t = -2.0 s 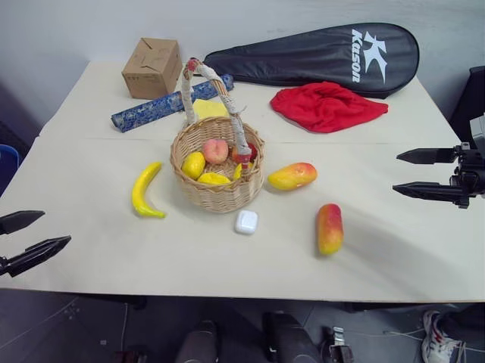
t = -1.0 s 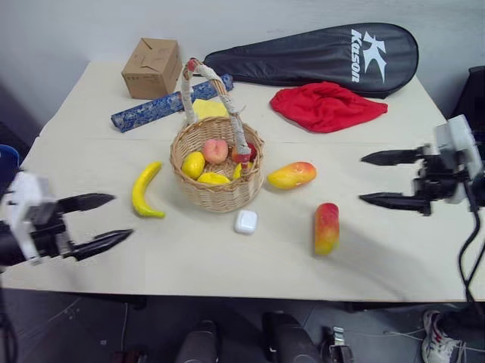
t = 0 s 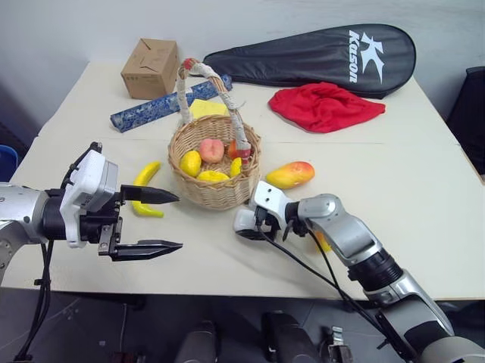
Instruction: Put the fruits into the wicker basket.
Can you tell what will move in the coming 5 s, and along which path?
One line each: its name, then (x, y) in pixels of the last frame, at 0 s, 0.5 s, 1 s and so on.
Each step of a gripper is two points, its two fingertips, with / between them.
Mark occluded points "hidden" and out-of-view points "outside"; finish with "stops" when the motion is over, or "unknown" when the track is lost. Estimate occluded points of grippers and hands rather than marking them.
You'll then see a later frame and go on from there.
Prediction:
white earbud case: (245, 221) (274, 206) (423, 201) (425, 212) (441, 225) (441, 224) (438, 222) (444, 224) (438, 220) (433, 215) (428, 209)
yellow banana: (144, 190) (147, 189) (137, 193) (137, 193) (152, 187) (148, 187) (145, 190) (171, 125) (213, 124) (210, 141) (206, 158)
yellow-orange mango: (290, 175) (293, 175) (282, 174) (282, 174) (298, 176) (297, 176) (295, 175) (300, 174) (295, 173) (291, 172) (286, 172)
red-yellow mango: (324, 228) (328, 228) (319, 224) (319, 224) (333, 229) (333, 229) (330, 228) (335, 228) (331, 226) (327, 224) (322, 222)
wicker basket: (214, 150) (218, 150) (206, 151) (206, 151) (224, 148) (223, 148) (220, 147) (225, 146) (219, 146) (214, 146) (208, 147)
left gripper: (180, 199)/(183, 245) (190, 185)/(196, 231) (199, 173)/(210, 216) (139, 147)/(166, 171) (126, 176)/(127, 179) (140, 180)/(138, 190) (150, 186)/(142, 200) (173, 119)/(179, 126) (209, 113)/(220, 129) (206, 128)/(211, 159) (202, 143)/(202, 190)
right gripper: (242, 212)/(235, 232) (270, 196)/(263, 216) (402, 196)/(397, 197) (402, 147)/(377, 166) (312, 153)/(313, 204) (297, 147)/(295, 199) (294, 143)/(287, 194) (312, 143)/(300, 189) (317, 144)/(303, 186) (311, 138)/(299, 177) (305, 132)/(294, 168)

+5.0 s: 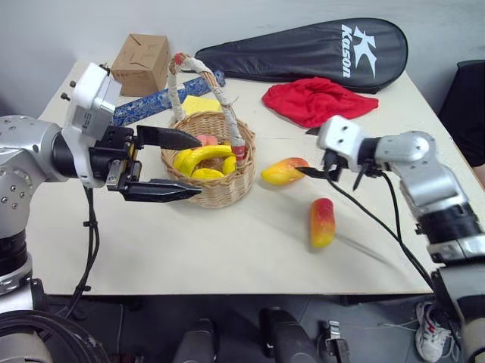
yellow-orange mango: (286, 172) (278, 154) (269, 132) (239, 110) (221, 145) (209, 166) (203, 167) (201, 167) (199, 168) (206, 167) (207, 167)
red-yellow mango: (322, 222) (320, 222) (316, 221) (317, 221) (323, 223) (325, 223) (320, 221) (319, 193) (318, 159) (234, 104) (217, 146)
left gripper: (202, 143)/(202, 190) (186, 137)/(192, 183) (170, 127)/(180, 171) (157, 118)/(171, 160) (162, 117)/(177, 159) (180, 121)/(192, 164) (209, 132)/(214, 176) (212, 148)/(212, 196) (210, 157)/(207, 206) (162, 132)/(172, 177) (151, 138)/(164, 180)
right gripper: (305, 132)/(294, 168) (285, 127)/(278, 159) (272, 115)/(265, 142) (242, 98)/(233, 125) (281, 89)/(267, 118) (331, 111)/(317, 145) (327, 191)/(340, 231) (320, 176)/(328, 202) (318, 151)/(318, 166) (241, 98)/(236, 113) (291, 89)/(277, 108)

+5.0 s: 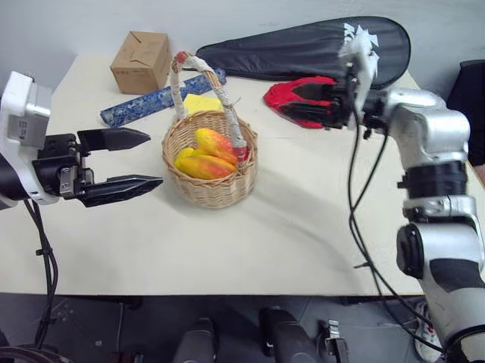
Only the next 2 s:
yellow-orange mango: (207, 167) (202, 167) (204, 167) (234, 164) (359, 153)
red-yellow mango: (217, 146) (213, 148) (215, 149) (248, 149) (381, 144)
wicker basket: (210, 147) (205, 147) (207, 147) (239, 147) (371, 141)
left gripper: (151, 138)/(164, 180) (149, 133)/(163, 175) (151, 128)/(165, 171) (165, 127)/(178, 170) (206, 131)/(215, 172)
right gripper: (291, 89)/(277, 108) (248, 140)/(239, 154) (228, 141)/(219, 153) (269, 138)/(261, 145) (415, 129)/(406, 135)

